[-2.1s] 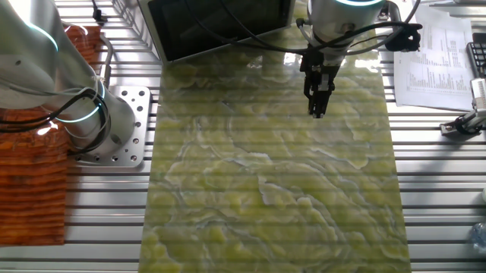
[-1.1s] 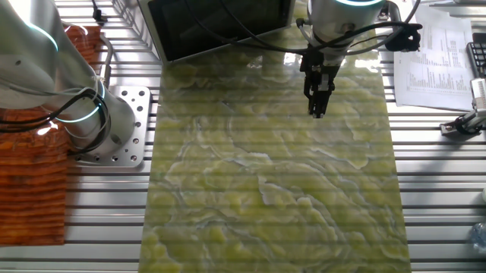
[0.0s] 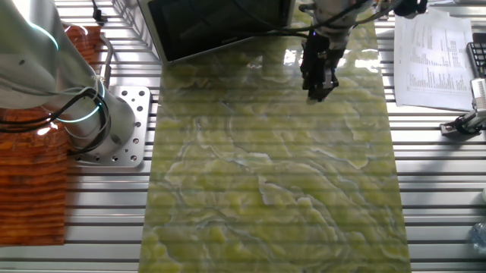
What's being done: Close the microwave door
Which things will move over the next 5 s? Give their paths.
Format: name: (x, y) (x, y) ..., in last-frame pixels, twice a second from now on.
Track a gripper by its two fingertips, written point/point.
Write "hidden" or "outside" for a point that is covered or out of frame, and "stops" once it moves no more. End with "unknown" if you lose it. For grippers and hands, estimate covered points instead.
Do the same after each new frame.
gripper: (307, 87)/(312, 101) (312, 89)/(312, 89) (314, 83)/(314, 83) (316, 77)/(316, 77) (317, 76)/(317, 76) (319, 77)/(319, 77) (327, 91)/(327, 91) (336, 102)/(336, 102) (345, 110)/(345, 110) (347, 107)/(347, 107) (352, 102)/(352, 102)

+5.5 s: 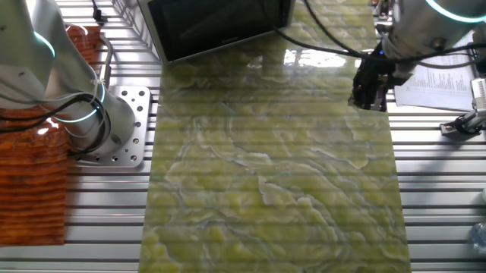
gripper: (353, 102)/(353, 102) (351, 102)/(351, 102) (352, 102)/(352, 102) (343, 93)/(343, 93) (331, 81)/(331, 81) (320, 66)/(320, 66) (316, 59)/(316, 59) (315, 58)/(315, 58) (313, 55)/(313, 55) (311, 52)/(311, 52) (309, 51)/(309, 51)

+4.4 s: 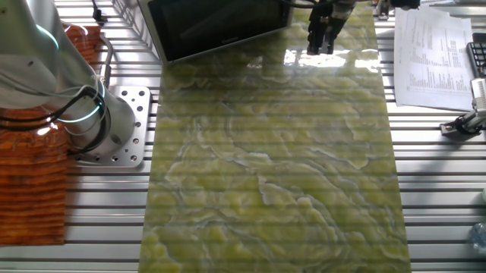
microwave door with dark glass: (216, 17) (216, 17) (216, 17) (216, 17) (216, 17) (216, 17) (216, 17) (216, 17) (213, 15) (210, 13) (208, 12)
gripper: (311, 53)/(311, 53) (309, 51)/(309, 51) (309, 50)/(309, 50) (309, 45)/(309, 45) (310, 44)/(310, 44) (311, 44)/(311, 44) (303, 27)/(303, 27) (291, 11)/(291, 11) (285, 3)/(285, 3) outside outside

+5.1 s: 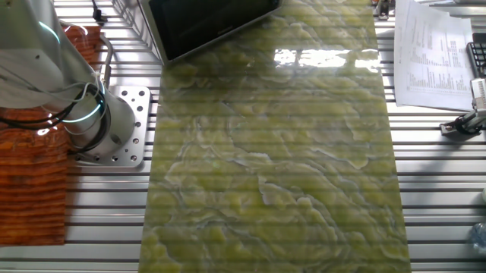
microwave door with dark glass: (208, 11) (208, 11) (208, 11) (208, 11) (207, 11) (205, 10) (203, 9) (202, 8) stops
gripper: outside (296, 10)/(296, 10) (296, 10)/(296, 10) outside outside outside outside stops

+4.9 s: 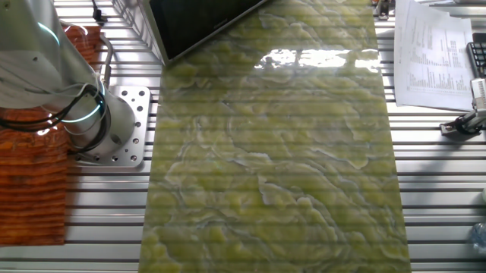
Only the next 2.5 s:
gripper: outside outside (293, 18)/(293, 18) (302, 49)/(302, 49) (300, 51)/(300, 51) (298, 48)/(298, 48)

